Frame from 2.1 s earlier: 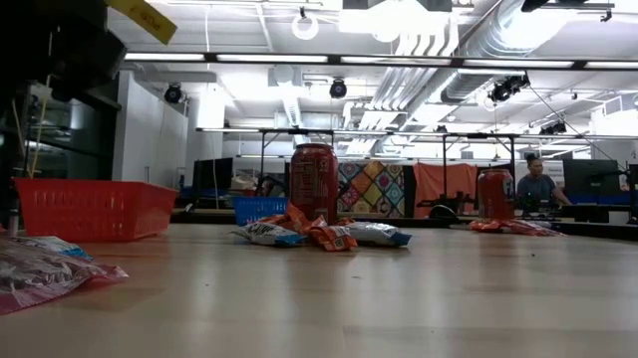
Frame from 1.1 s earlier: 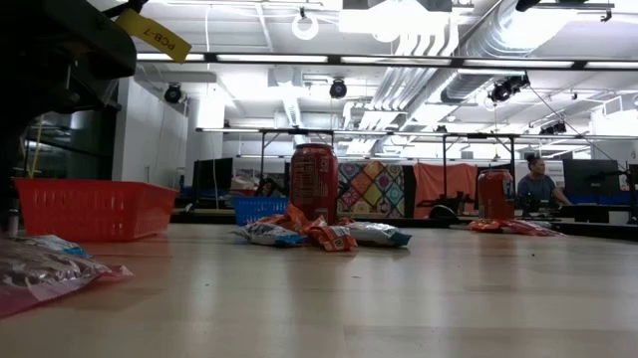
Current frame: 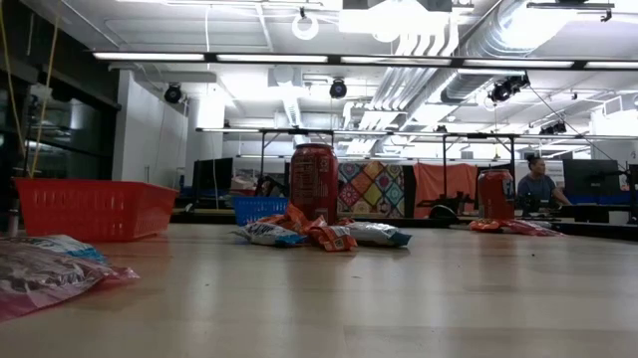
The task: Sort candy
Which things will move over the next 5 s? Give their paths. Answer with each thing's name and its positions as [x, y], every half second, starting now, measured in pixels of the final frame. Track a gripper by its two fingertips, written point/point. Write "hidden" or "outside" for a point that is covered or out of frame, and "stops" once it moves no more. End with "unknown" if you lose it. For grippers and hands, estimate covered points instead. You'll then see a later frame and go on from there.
robot's right gripper: outside outside outside outside outside outside outside outside outside outside [453, 114]/[487, 118]

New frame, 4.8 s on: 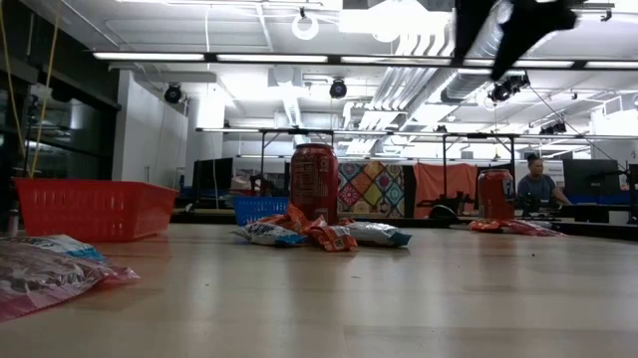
pink plastic bag: [526, 228] [526, 228] [526, 228] [488, 192] [449, 156] [435, 82] [437, 3] hidden hidden hidden hidden
robot's left gripper: outside outside [244, 17]/[247, 12] [248, 28]/[250, 23] [234, 19]/[236, 15] [249, 17]/[250, 11] outside outside outside outside outside
robot's right gripper: [457, 68]/[491, 83] [492, 187]/[524, 182] [505, 222]/[536, 216] [523, 235]/[535, 231] [488, 191]/[489, 191] [392, 63]/[392, 63] outside outside outside outside outside

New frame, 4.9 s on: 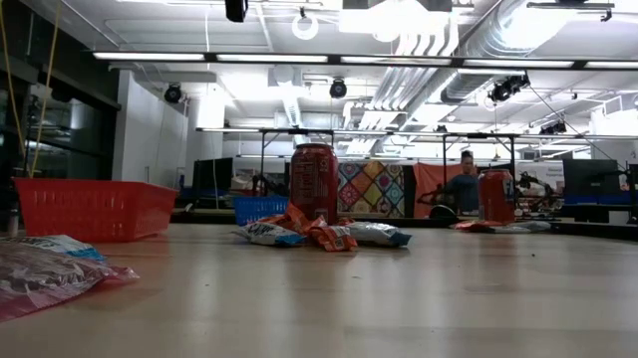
robot's left gripper: outside outside outside [93, 215]/outside [88, 280]/outside outside outside outside outside outside outside
robot's right gripper: outside outside outside/[608, 6] outside/[608, 8] outside/[607, 12] outside/[606, 10] outside outside outside outside outside

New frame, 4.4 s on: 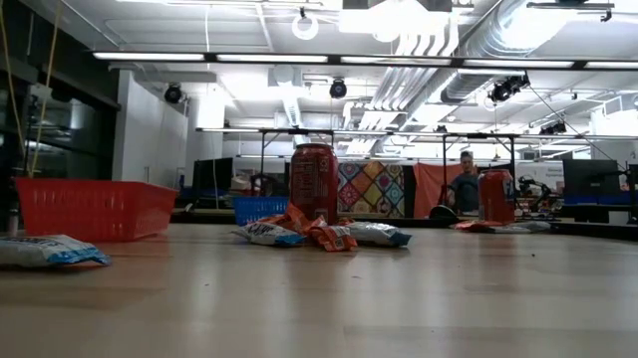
white and blue candy packet: [47, 252] [47, 252] [47, 252] [47, 252] [47, 252] [47, 252] [47, 252] [47, 252] [47, 252] [97, 206] [159, 149]
robot's left gripper: outside outside outside outside outside outside outside [56, 154]/outside [58, 171]/[19, 152] [82, 241]/[26, 242] [82, 268]/[28, 281]

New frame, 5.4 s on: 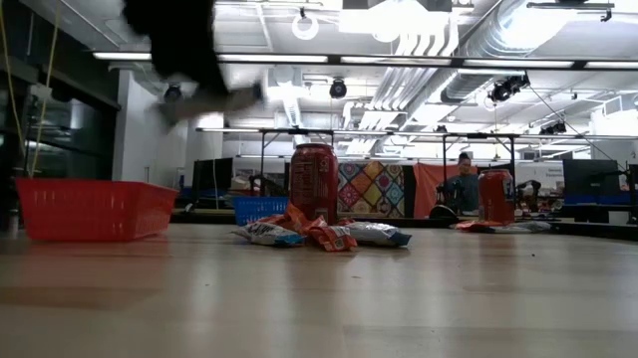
white and blue candy packet: [208, 103] [167, 151] [126, 199] [102, 228] stops
white and blue candy packet: [269, 235] [269, 235] [269, 235] [269, 235] [269, 235] [267, 235] [262, 235] [257, 235] [260, 200] [274, 112] [196, 106]
robot's left gripper: [228, 97]/[228, 95] [186, 103]/[187, 103] [138, 165]/[144, 162] [174, 101]/[195, 77] [284, 150]/[255, 157] [293, 218]/[273, 226] [276, 226]/[247, 232] [269, 210]/[241, 216] [259, 243]/[231, 248] [312, 105]/[312, 104] [201, 92]/[201, 92]

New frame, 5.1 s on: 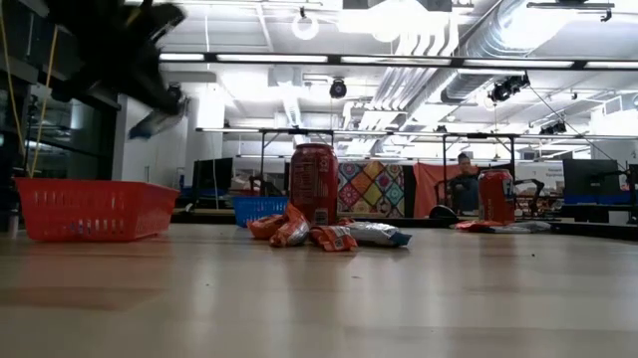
white and blue candy packet: [158, 119] [147, 169] [132, 217] [130, 224] stops
white and blue candy packet: [504, 230] [504, 230] [504, 230] [504, 230] [504, 230] [502, 230] [503, 231] [525, 237] [562, 240] stops
robot's left gripper: [172, 116]/[172, 116] [122, 158]/[134, 153] [183, 59]/[199, 34] outside [238, 26]/[251, 8] [248, 32]/[255, 15] [242, 39]/[249, 23] stops
robot's right gripper: outside outside outside/[466, 1] [449, 141]/[481, 145] [478, 203]/[501, 207] [508, 229]/[508, 229] [488, 230]/[488, 230] [525, 232]/[525, 232] [526, 200]/[539, 201] [544, 234]/[594, 236] [551, 240]/[559, 241]

